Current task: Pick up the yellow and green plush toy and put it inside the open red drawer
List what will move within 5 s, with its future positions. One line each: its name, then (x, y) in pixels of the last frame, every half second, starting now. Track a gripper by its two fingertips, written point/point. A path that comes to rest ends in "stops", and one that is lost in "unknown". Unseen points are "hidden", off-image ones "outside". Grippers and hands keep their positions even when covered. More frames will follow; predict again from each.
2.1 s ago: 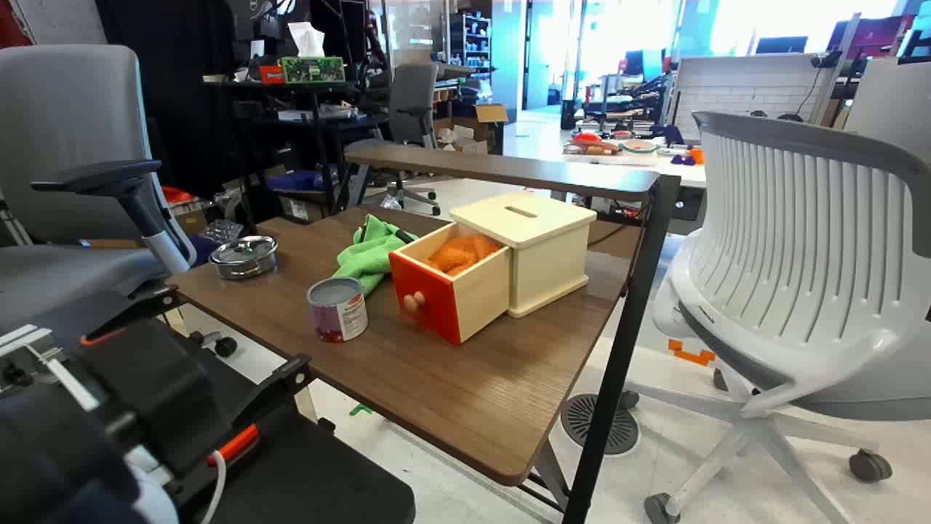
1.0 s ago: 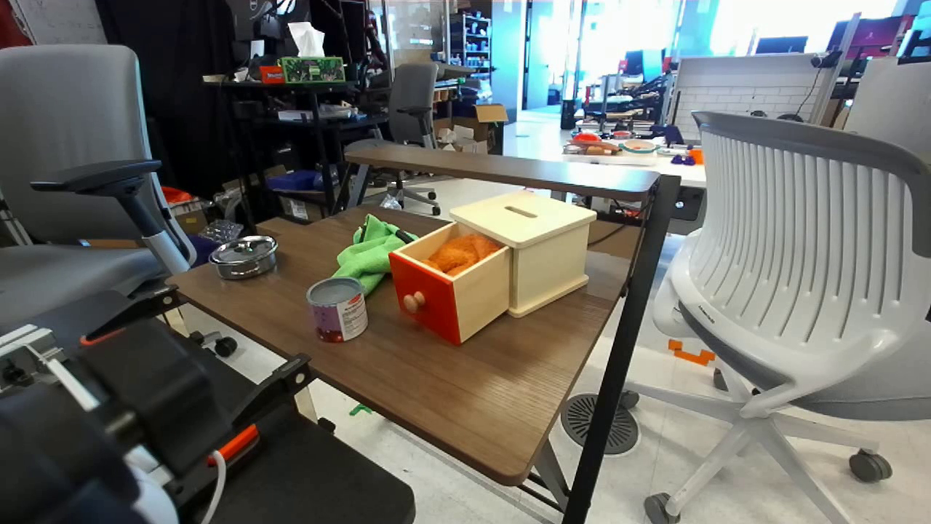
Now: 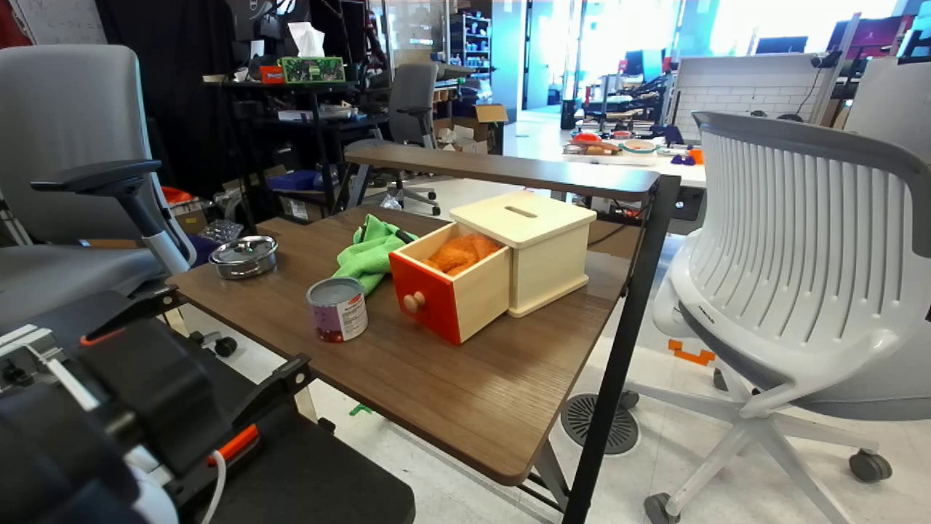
gripper: outside outside outside outside outside outside outside (180, 41)/(146, 52) (229, 124)/(211, 119) (287, 149)/(274, 132) (316, 177)/(307, 156)

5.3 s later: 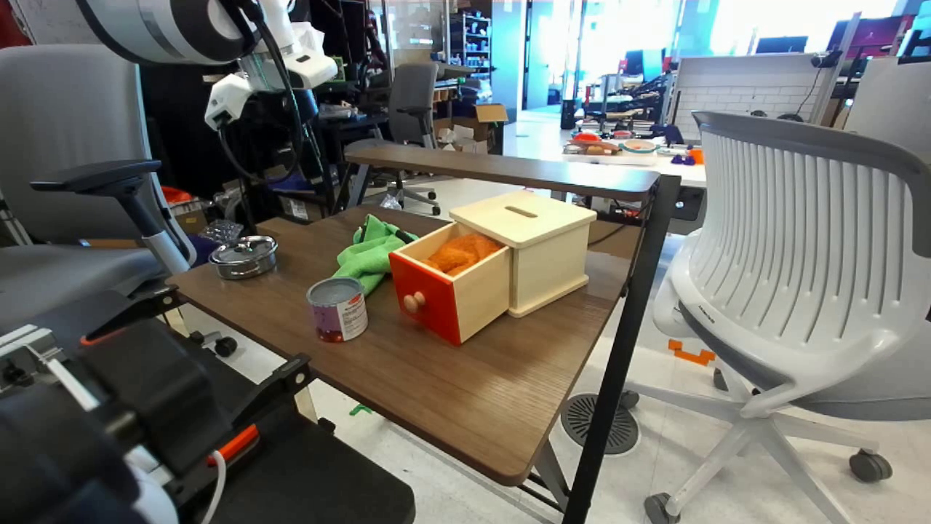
gripper: (323, 191)/(317, 169) (341, 212)/(338, 189) (350, 228)/(350, 205) (359, 236)/(360, 212) (359, 247)/(361, 226) (362, 252)/(363, 243) (363, 246)/(363, 245) (356, 235)/(357, 223) (366, 221)/(366, 199) (369, 222)/(366, 201) (377, 225)/(374, 205)

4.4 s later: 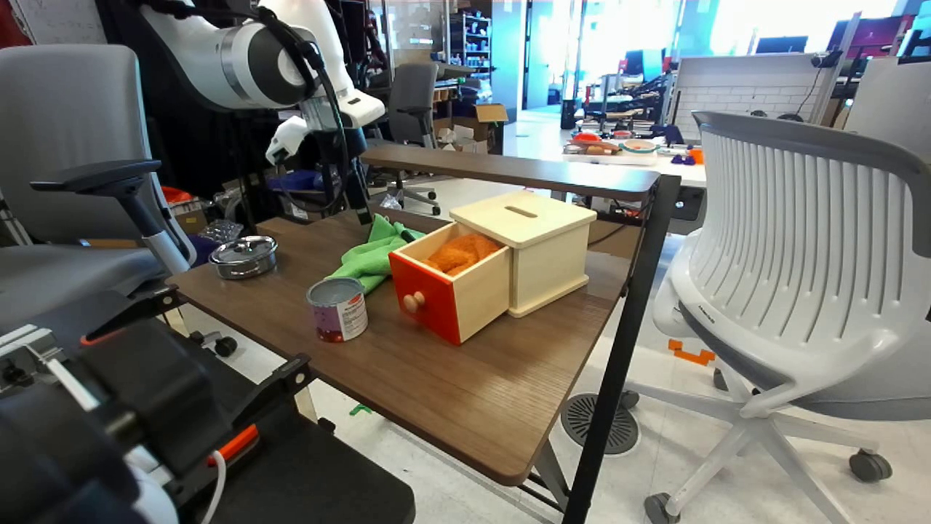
yellow and green plush toy: hidden hidden (380, 236) (378, 237) (377, 234) (352, 215) (326, 180) (376, 162) (406, 186) (429, 220) (439, 238)
gripper: (368, 222)/(366, 201) (374, 225)/(371, 204) (391, 230)/(388, 209) (386, 243)/(382, 225) (384, 241)/(382, 234) (356, 222)/(355, 219) (323, 184)/(321, 181) (376, 166)/(376, 162) (423, 189)/(423, 185) (435, 227)/(437, 222) (443, 255)/(444, 250)

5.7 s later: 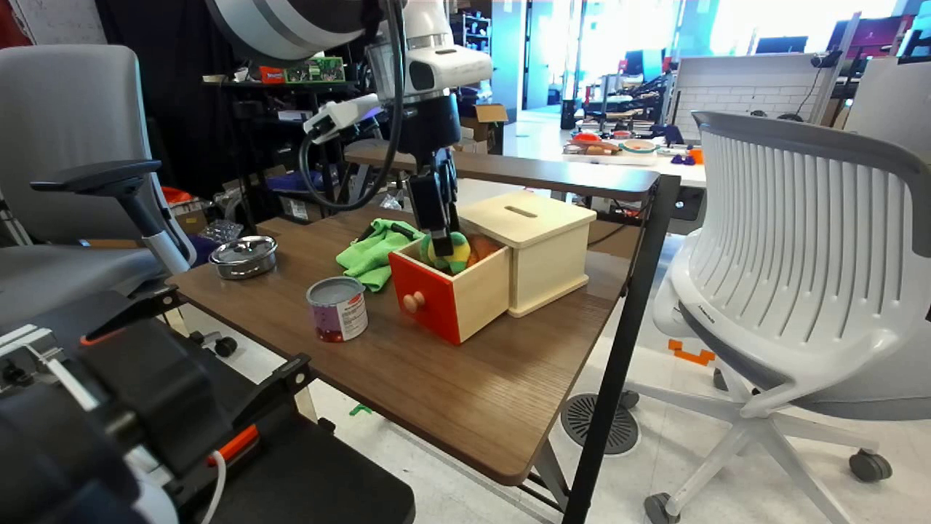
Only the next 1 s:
gripper: (446, 255)/(452, 233) (416, 234)/(421, 209) (353, 241)/(342, 218)

